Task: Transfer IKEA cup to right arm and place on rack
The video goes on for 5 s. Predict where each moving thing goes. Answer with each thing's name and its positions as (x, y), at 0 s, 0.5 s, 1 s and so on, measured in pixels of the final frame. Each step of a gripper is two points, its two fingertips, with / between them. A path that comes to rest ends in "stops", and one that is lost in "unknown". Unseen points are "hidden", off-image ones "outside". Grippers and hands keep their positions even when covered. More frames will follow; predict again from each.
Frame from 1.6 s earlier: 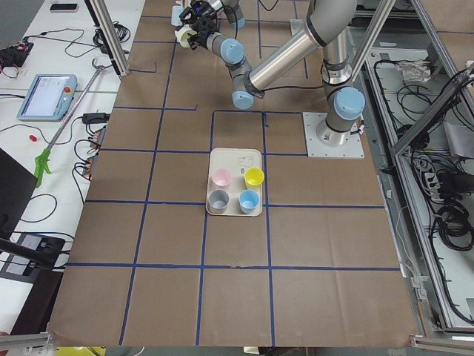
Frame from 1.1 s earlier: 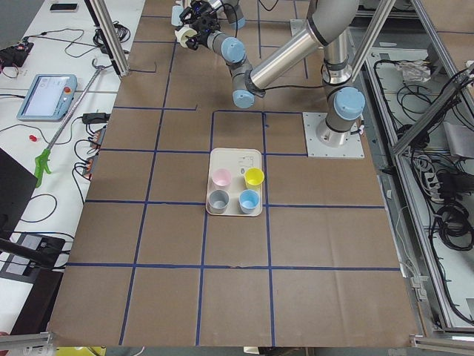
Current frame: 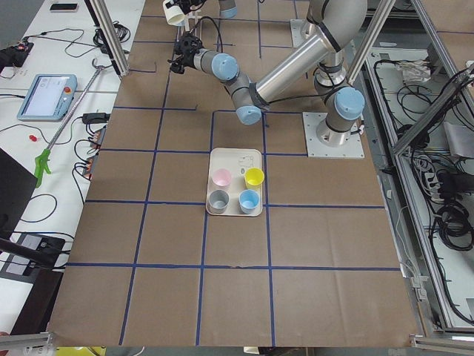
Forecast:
cream plastic cup: (173, 13) hidden hidden hidden hidden hidden hidden hidden hidden (179, 3) (179, 3)
robot's left gripper: (170, 61)/(182, 42) (162, 57)/(169, 37) (190, 66)/(193, 49) (215, 68)/(216, 53) (221, 65)/(223, 50) (227, 64)/(228, 49) (220, 63)/(221, 48) stops
robot's right gripper: (167, 8)/(170, 16) outside outside outside outside outside outside outside outside outside outside

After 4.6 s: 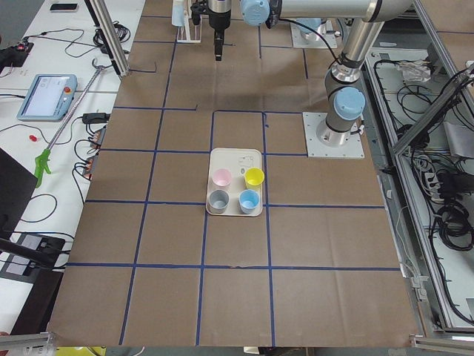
robot's right gripper: outside outside outside outside outside (238, 3)/outside (239, 4)/outside (238, 0)/outside (242, 1)/outside stops

